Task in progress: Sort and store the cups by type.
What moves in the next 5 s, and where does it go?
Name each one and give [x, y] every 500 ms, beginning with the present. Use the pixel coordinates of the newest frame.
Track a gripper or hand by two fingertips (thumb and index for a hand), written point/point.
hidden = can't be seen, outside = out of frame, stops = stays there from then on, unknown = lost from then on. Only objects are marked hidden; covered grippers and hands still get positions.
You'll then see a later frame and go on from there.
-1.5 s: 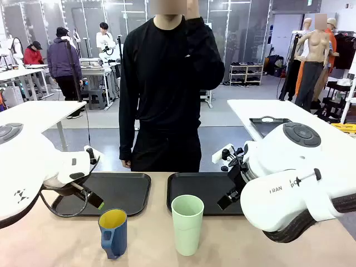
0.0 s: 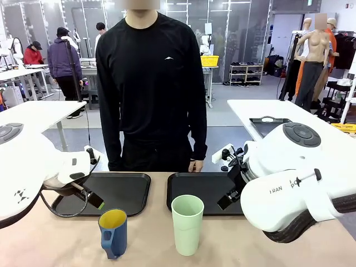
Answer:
robot's left gripper: [101, 206]/[83, 193] [101, 206]/[83, 193] [99, 204]/[81, 192] [97, 183]/[78, 169] [93, 161]/[71, 146] [96, 160]/[74, 144] [94, 163]/[72, 147] [64, 169]/[42, 156] [53, 183]/[33, 172] [57, 184]/[37, 174] [57, 185]/[37, 174]
robot's right gripper: [240, 192]/[221, 205] [240, 192]/[221, 205] [240, 190]/[221, 204] [256, 160]/[234, 176] [269, 140]/[242, 156] [268, 140]/[240, 156] [272, 144]/[244, 160] [283, 163]/[258, 175] [280, 169]/[257, 178] stops

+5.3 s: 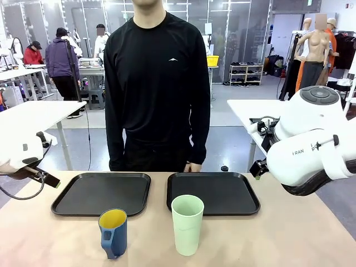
hand on the right: [185, 171]/[192, 174] [187, 23]/[192, 27] [178, 101]/[186, 113] [172, 149]/[182, 167] [173, 154]/[182, 172] [175, 156]/[183, 176] [176, 155]/[184, 174] [177, 154]/[185, 173] stops
robot's right gripper: [279, 168]/[257, 177] [279, 168]/[257, 177] [279, 168]/[257, 177] [279, 168]/[257, 177] [279, 168]/[257, 177] [282, 168]/[261, 180] [289, 172]/[272, 187] [288, 179]/[276, 196] [291, 182]/[280, 199] [288, 182]/[280, 201] [287, 183]/[283, 203]

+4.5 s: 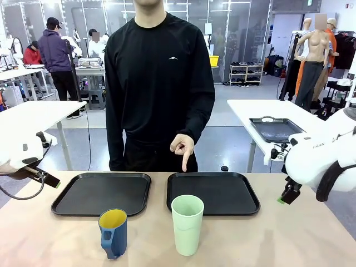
robot's right gripper: [288, 182]/[280, 201] [287, 183]/[283, 203] [278, 187]/[278, 207] [272, 188]/[272, 208] [262, 186]/[263, 207] [247, 188]/[249, 207] [243, 189]/[246, 208] [238, 190]/[242, 209] [233, 195]/[239, 214] [233, 195]/[239, 214] [215, 208]/[222, 228]

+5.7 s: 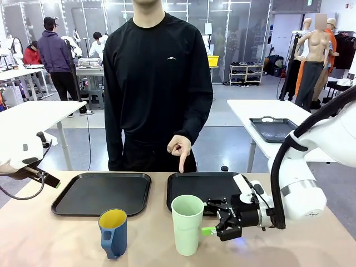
hand on the left: outside outside outside outside outside outside outside outside outside [112, 42]/[106, 45] [114, 65]/[107, 71]
hand on the right: [173, 153]/[181, 172] [173, 153]/[181, 173] [173, 154]/[181, 173] [173, 154]/[182, 174] [173, 154]/[172, 168] [186, 162]/[186, 168] [193, 170]/[198, 173] [189, 171]/[195, 174] [187, 171]/[193, 174] stops
robot's right gripper: [195, 211]/[201, 231] [188, 210]/[194, 230] [181, 215]/[187, 236] [176, 218]/[182, 239] [172, 220]/[175, 234] [174, 216]/[178, 235] [174, 215]/[179, 238] stops

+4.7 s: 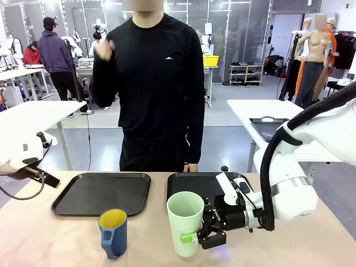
light green cup: [185, 223] [185, 223] [185, 223] [185, 223] [184, 220] [165, 194] [135, 172] [119, 168] [107, 168] [104, 170] [106, 173]
hand on the left: [112, 42]/[106, 45] [114, 80]/[108, 88] [116, 118]/[110, 132] [118, 156]/[111, 175] [121, 157]/[113, 176] [119, 158]/[112, 178] [119, 157]/[111, 175] [119, 154]/[111, 173] [120, 152]/[112, 171] stops
hand on the right: [185, 171]/[191, 175] [186, 169]/[191, 173] [187, 168]/[192, 171] [189, 166]/[192, 169] [191, 171]/[196, 173] outside outside outside [192, 170]/[196, 172] stops
robot's right gripper: [174, 216]/[180, 238] [174, 216]/[180, 238] [174, 216]/[180, 238] [174, 216]/[180, 238] [173, 214]/[179, 236] [157, 188]/[161, 207] [126, 165]/[127, 180] [108, 160]/[108, 173] [98, 162]/[97, 175] [101, 168]/[98, 180] [103, 173]/[100, 184]

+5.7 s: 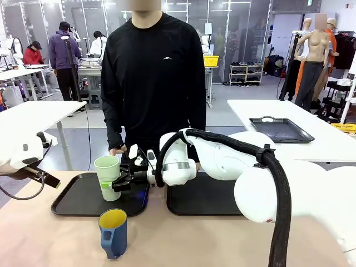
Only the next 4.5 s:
robot's right gripper: [106, 172]/[102, 185] [111, 171]/[106, 183] [121, 172]/[117, 183] [129, 172]/[126, 182] [128, 173]/[124, 183] [128, 173]/[124, 183] [130, 173]/[126, 183] [152, 177]/[149, 190] [179, 175]/[173, 193] [189, 175]/[180, 193]

